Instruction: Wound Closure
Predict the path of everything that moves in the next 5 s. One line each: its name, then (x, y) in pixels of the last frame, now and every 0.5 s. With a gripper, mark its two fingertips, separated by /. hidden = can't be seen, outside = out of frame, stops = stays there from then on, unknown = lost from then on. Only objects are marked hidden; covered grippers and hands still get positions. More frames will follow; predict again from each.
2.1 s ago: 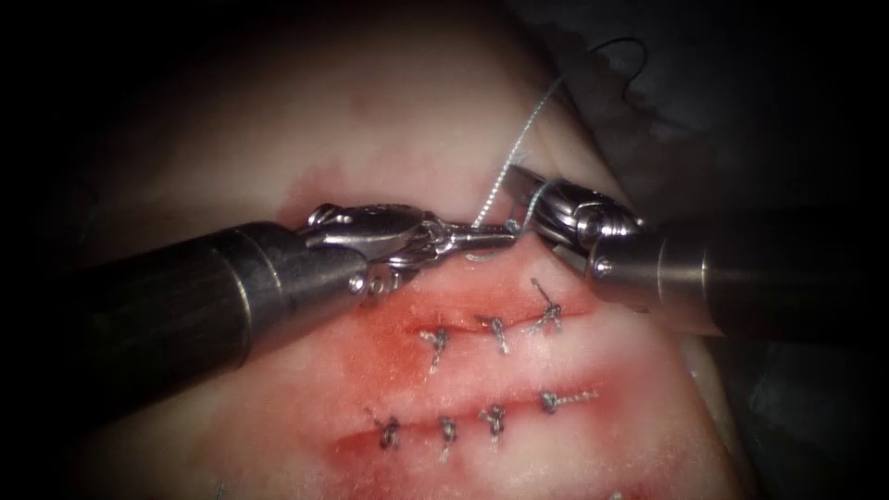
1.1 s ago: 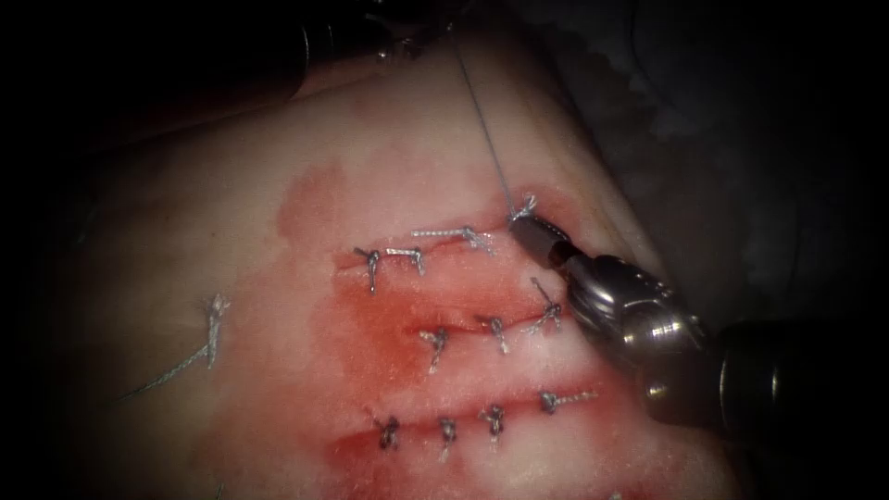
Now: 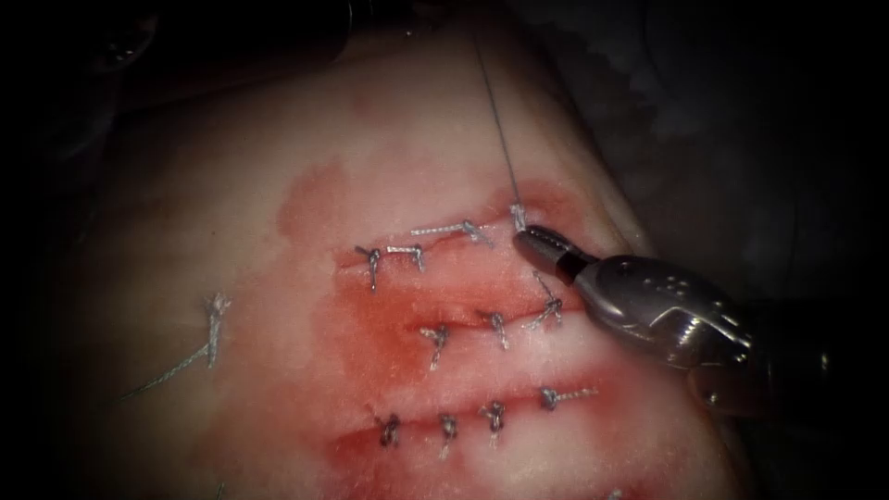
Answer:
braided suture thread with needle: (495, 111) (485, 118) (490, 132) (463, 133) (449, 133) (451, 129) (455, 128) (484, 126) (503, 123) (503, 124) (470, 127)
short frayed suture end: (521, 224) (504, 249) (510, 269) (530, 256) (540, 250) (536, 246) (536, 248) (534, 247) (530, 243) (531, 245) (535, 259)
right gripper: (515, 237)/(522, 229) (501, 262)/(508, 254) (506, 287)/(514, 278) (517, 282)/(557, 248) (517, 259)/(576, 212) (497, 245)/(531, 214) (492, 257)/(540, 214) (508, 253)/(535, 228) (520, 244)/(527, 236) (521, 247)/(528, 240) (527, 234)/(573, 211)

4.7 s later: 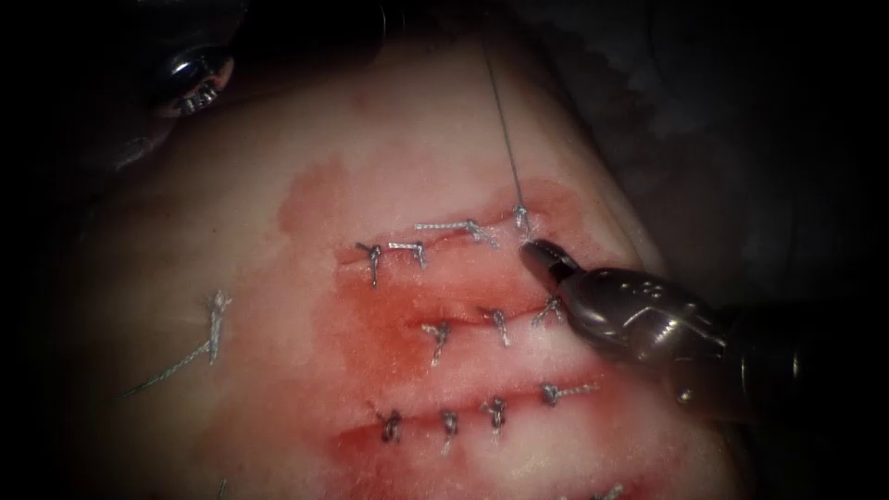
braided suture thread with needle: (504, 125) (447, 128) (466, 120) (485, 111) (514, 102) (531, 96) (531, 94) (530, 94) (528, 93) (526, 91) (501, 86)
short frayed suture end: (532, 247) (538, 267) stops
right gripper: (522, 250)/(529, 243) (531, 224)/(601, 189) (540, 173)/(604, 138) (509, 156)/(570, 119) (471, 161)/(528, 124) (448, 170)/(500, 132) (438, 168)/(489, 131) (427, 170)/(479, 134) (424, 170)/(475, 135) (420, 171)/(472, 136) (450, 175)/(501, 139)

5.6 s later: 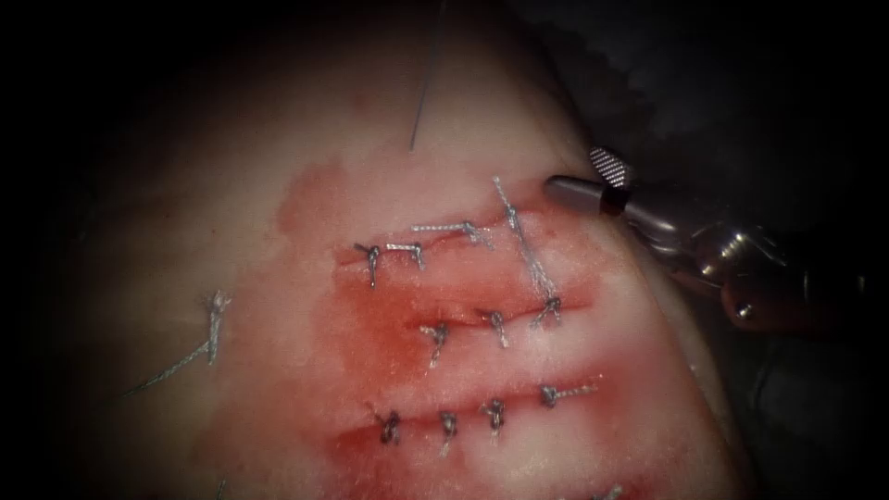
braided suture thread with needle: (428, 72) (375, 41) (350, 103) (345, 123) (340, 74) (359, 118) (378, 163) (403, 187) (427, 199) (446, 182) (465, 165)
left gripper: outside (364, 68)/(358, 74) (303, 156)/(297, 162) (259, 181)/(245, 204) (253, 125)/(228, 176) (235, 181)/(218, 212) (217, 237)/(209, 247) outside outside outside (556, 142)/(510, 239)
right gripper: (545, 186)/(594, 149) (559, 174)/(611, 141) (548, 180)/(601, 147) (527, 186)/(583, 154) (513, 185)/(569, 156) (492, 149)/(526, 130) (471, 114)/(482, 105) (467, 126)/(474, 118) (483, 138)/(493, 129) (562, 107)/(589, 93) (642, 75)/(685, 57)

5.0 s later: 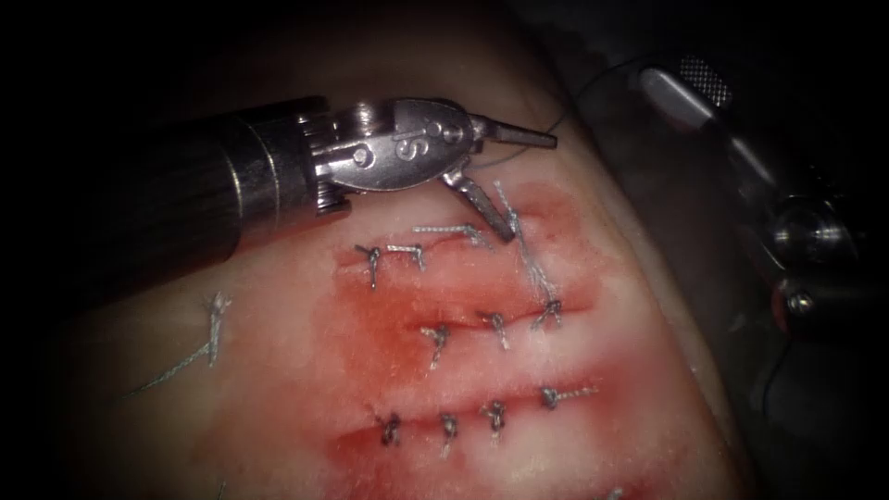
short frayed suture end: (535, 268) (535, 268) (536, 268) (540, 264) (547, 223) (551, 149) (550, 151) (550, 157) stops
left gripper: (556, 142)/(510, 239) (565, 213)/(510, 274) (559, 255)/(513, 301) (555, 262)/(533, 287) (557, 225)/(551, 234) (566, 148)/(562, 156) (565, 152)/(561, 162) (562, 159)/(558, 169) stops
right gripper: (642, 75)/(685, 57) (618, 94)/(661, 77) (602, 101)/(645, 82) (590, 106)/(633, 86) (588, 113)/(632, 92) (590, 141)/(635, 118) (547, 216)/(593, 194) (501, 196)/(550, 177) (478, 178)/(520, 169) (462, 173)/(497, 162) (451, 169)/(482, 157)

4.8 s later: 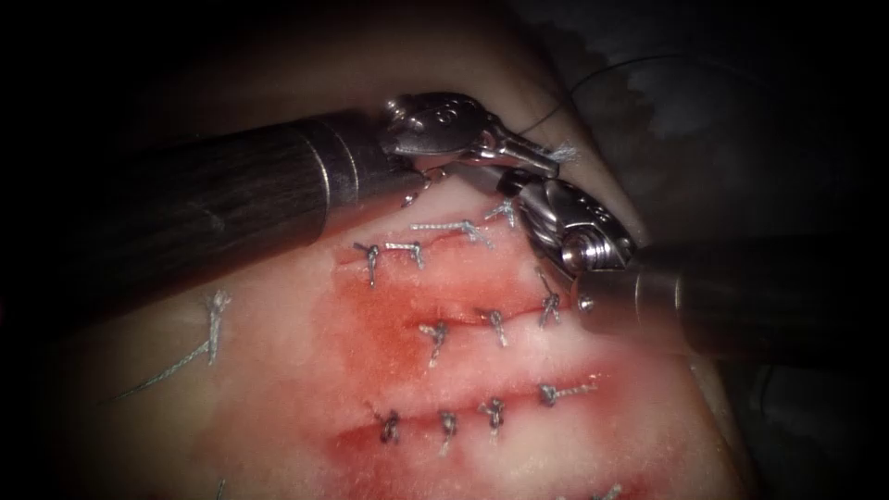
short frayed suture end: (549, 160) (549, 161) (550, 159) (549, 141) (542, 106) (292, 192) (185, 261) (174, 207) (208, 161) (190, 239) (172, 292)
left gripper: (558, 164)/(554, 174) (557, 165)/(554, 175) (559, 163)/(555, 173) (560, 145)/(556, 154) (547, 108)/(543, 118) (303, 194)/(299, 206) (196, 214)/(185, 279) (185, 151)/(161, 235) (222, 126)/(203, 200) (249, 192)/(190, 264) (218, 261)/(154, 319)
right gripper: (453, 169)/(483, 157) (449, 169)/(481, 157) (461, 165)/(474, 156) (473, 155)/(481, 148) (479, 154)/(526, 135) (613, 110)/(656, 92) (581, 112)/(628, 93) (571, 119)/(618, 99) (540, 126)/(592, 106) (514, 139)/(567, 115) (507, 146)/(561, 122)

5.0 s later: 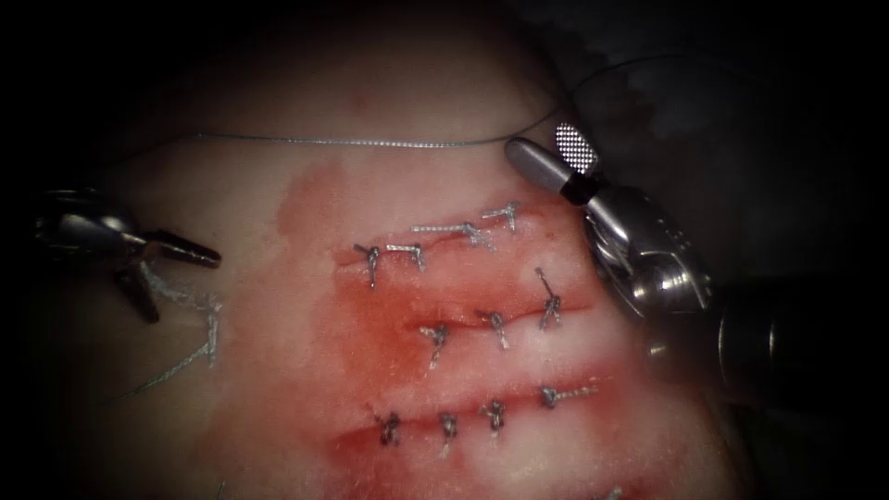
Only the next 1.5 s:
short frayed suture end: (172, 292) (206, 219) (222, 221) (231, 203)
left gripper: (218, 261)/(154, 319) (233, 192)/(204, 236) (253, 156)/(214, 239) (264, 117)/(219, 222)
right gripper: (507, 146)/(561, 122) (489, 160)/(545, 137) (479, 169)/(533, 147) (482, 169)/(536, 147)

